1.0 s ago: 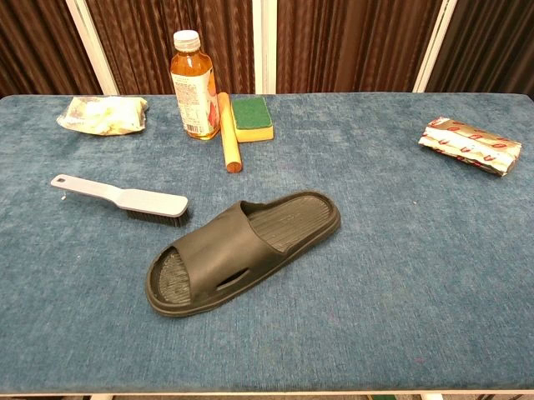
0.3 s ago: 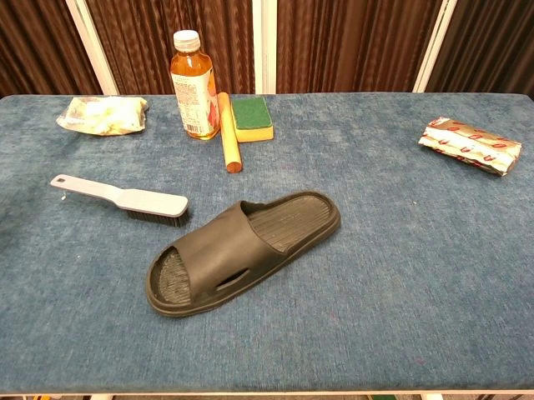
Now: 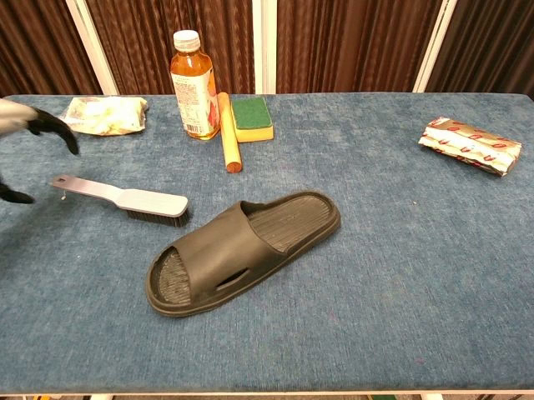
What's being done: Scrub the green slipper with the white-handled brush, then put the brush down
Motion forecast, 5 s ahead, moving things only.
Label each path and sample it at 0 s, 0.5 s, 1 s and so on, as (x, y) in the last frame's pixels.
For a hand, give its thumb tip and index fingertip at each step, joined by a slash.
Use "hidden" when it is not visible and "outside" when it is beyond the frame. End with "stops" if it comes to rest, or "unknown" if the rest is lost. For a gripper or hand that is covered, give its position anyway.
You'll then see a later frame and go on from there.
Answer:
white-handled brush: (127, 200) (127, 200) (127, 200) (128, 201) (130, 198) (142, 186) (144, 134) (133, 190) (150, 212) (156, 231) (152, 214)
left robot hand: (33, 201)/(76, 152) (67, 211)/(101, 177) (79, 216)/(106, 183) (88, 217)/(106, 191) (98, 205)/(103, 190) (114, 190)/(120, 180) (119, 158)/(129, 145) (102, 202)/(120, 177) (116, 221)/(133, 197) (128, 231)/(149, 211) (126, 208)/(145, 190)
right robot hand: outside outside outside outside outside outside outside (396, 235)/(316, 163) (339, 234)/(279, 190) (324, 232)/(272, 196) (327, 234)/(275, 197)

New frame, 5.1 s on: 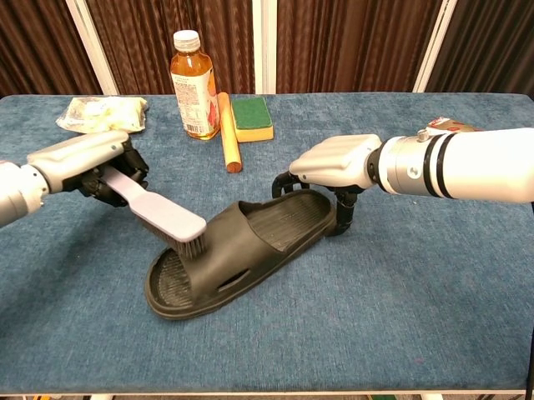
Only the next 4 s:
white-handled brush: (150, 209) (146, 217) (159, 204) (160, 187) (165, 198) (131, 159) (127, 174) (151, 180) (154, 175)
left robot hand: (125, 202)/(143, 184) (121, 212)/(140, 193) (129, 201)/(144, 182) (126, 189)/(138, 168) (134, 198)/(147, 177) (99, 162)/(111, 139) (97, 176)/(103, 148) (126, 184)/(128, 130) outside
right robot hand: (328, 234)/(276, 198) (322, 232)/(272, 196) (322, 233)/(271, 197) (322, 233)/(271, 198) (324, 236)/(272, 199) (326, 233)/(275, 198) (368, 195)/(298, 125) (433, 151)/(366, 63) outside

